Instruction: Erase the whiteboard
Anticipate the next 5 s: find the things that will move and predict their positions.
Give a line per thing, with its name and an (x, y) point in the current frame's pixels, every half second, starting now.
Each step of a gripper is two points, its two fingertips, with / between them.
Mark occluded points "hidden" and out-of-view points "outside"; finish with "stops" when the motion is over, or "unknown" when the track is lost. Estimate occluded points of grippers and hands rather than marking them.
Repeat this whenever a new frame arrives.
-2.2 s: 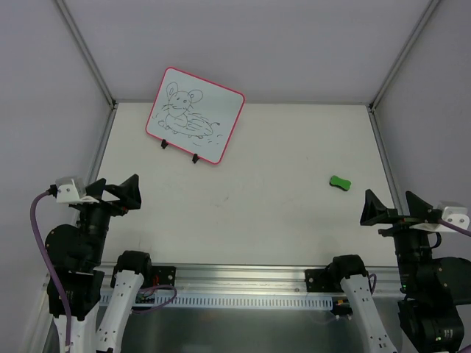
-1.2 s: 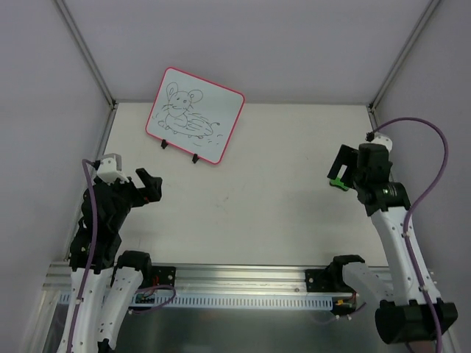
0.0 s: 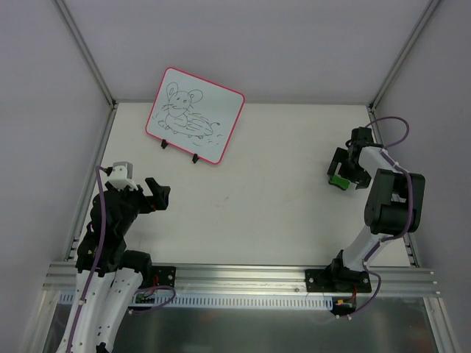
green eraser: (339, 182) (339, 182) (339, 182) (339, 182) (331, 181) (262, 181) (216, 198) (209, 206) stops
robot's right gripper: (333, 179)/(356, 187) (331, 174)/(353, 184) (331, 173)/(353, 185) (330, 177)/(349, 188) (330, 179)/(346, 187) (258, 169)/(275, 166) (204, 208)/(218, 198) (201, 212)/(220, 197) (229, 156)/(251, 146) (232, 128)/(252, 124) (225, 128)/(239, 127)

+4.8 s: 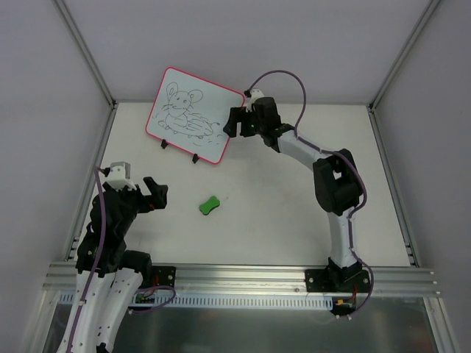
red-framed whiteboard: (195, 115) (195, 115) (195, 115) (196, 114) (197, 112) (206, 113) (232, 116) (263, 143) (263, 161) (263, 169) (264, 168)
robot's left gripper: (139, 187)/(166, 185) (141, 188)/(167, 185) (142, 188)/(168, 186) (143, 188)/(169, 186) (143, 188)/(169, 186) (144, 188)/(169, 186) (154, 190)/(179, 189) (177, 191)/(200, 195) (190, 187)/(213, 192) (196, 193)/(217, 200) (203, 195)/(220, 203)
robot's right gripper: (225, 129)/(243, 127) (227, 120)/(238, 120) (224, 117)/(229, 117) (222, 115)/(222, 115) (226, 112)/(226, 112) (235, 116)/(235, 116) (265, 123)/(265, 123) (294, 157)/(294, 157) (292, 178)/(292, 178) stops

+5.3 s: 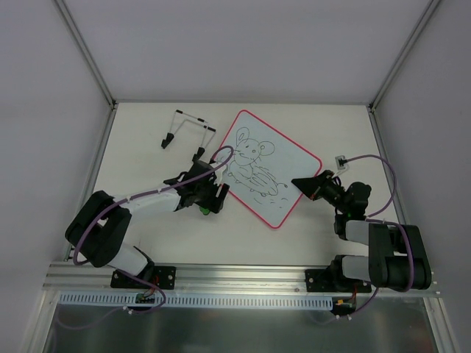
robot's left gripper: (207, 198)/(222, 206) (208, 203)/(220, 209) (209, 204)/(218, 209) (211, 204)/(219, 207) (210, 202)/(220, 206) (213, 202)/(221, 205) (215, 204)/(221, 206) (217, 178)/(224, 180) (230, 159)/(236, 162) (244, 158)/(250, 161) (267, 166)/(273, 170)

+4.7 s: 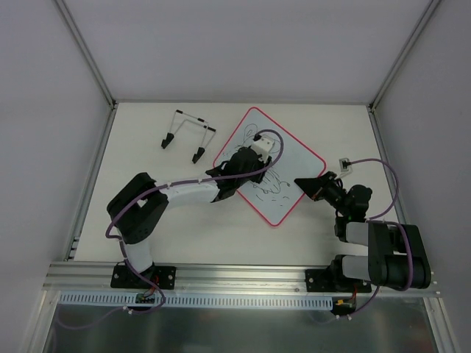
red-framed whiteboard: (270, 166) (271, 164) (275, 161) (277, 158) (277, 156) stops
green eraser: hidden hidden (253, 155) (269, 169) (254, 172) (252, 172) (274, 177) (277, 166) (280, 168) (289, 176) (273, 179)
robot's left gripper: (261, 164)/(267, 168) (253, 157)/(259, 160) (241, 152)/(247, 153) (272, 172)/(278, 175) (244, 171)/(250, 172) (251, 173)/(258, 174) (280, 178)/(286, 181) (271, 163)/(277, 166) (275, 164)/(282, 167) (285, 176)/(292, 178) (268, 181)/(275, 181)

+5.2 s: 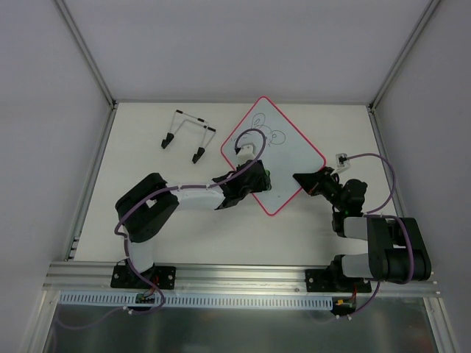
red-framed whiteboard: (274, 156) (275, 154) (276, 153) (276, 153) (275, 153) (275, 153) (275, 153) (274, 153) (269, 158) (260, 167) (258, 172)
green eraser: (266, 180) (268, 183) (272, 187) hidden (272, 188) (269, 187) (265, 187) (263, 180) (261, 161) (252, 138) (267, 148)
robot's left gripper: (261, 180)/(267, 179) (257, 180)/(263, 179) (270, 185)/(277, 186) (285, 190)/(292, 192) (277, 189)/(283, 189) (250, 183)/(256, 182) (253, 183)/(259, 183) (261, 185)/(267, 187) (258, 155)/(264, 157) (243, 134)/(249, 136) (266, 146)/(272, 150)
robot's right gripper: (294, 173)/(294, 173) (295, 172)/(295, 172) (295, 171)/(295, 171) (295, 172)/(295, 172) (295, 172)/(295, 172) (295, 172)/(295, 172) (295, 171)/(295, 171) (294, 171)/(295, 171) (289, 176)/(289, 176) (282, 184)/(282, 184) (280, 192)/(280, 192)

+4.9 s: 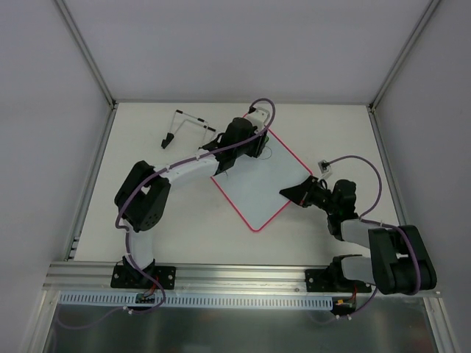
green eraser: (262, 145) (274, 156) (252, 150) (235, 140) (233, 136) (228, 143) (223, 150) (222, 157) (229, 163) (238, 163) (220, 157)
robot's left gripper: (259, 143)/(265, 146) (275, 155)/(280, 159) (248, 151)/(254, 153) (227, 137)/(234, 138) (239, 133)/(245, 135) (253, 135)/(259, 137) (224, 148)/(230, 147) (211, 159)/(217, 158) (234, 164)/(240, 164) (239, 164)/(245, 163) (217, 158)/(222, 156)

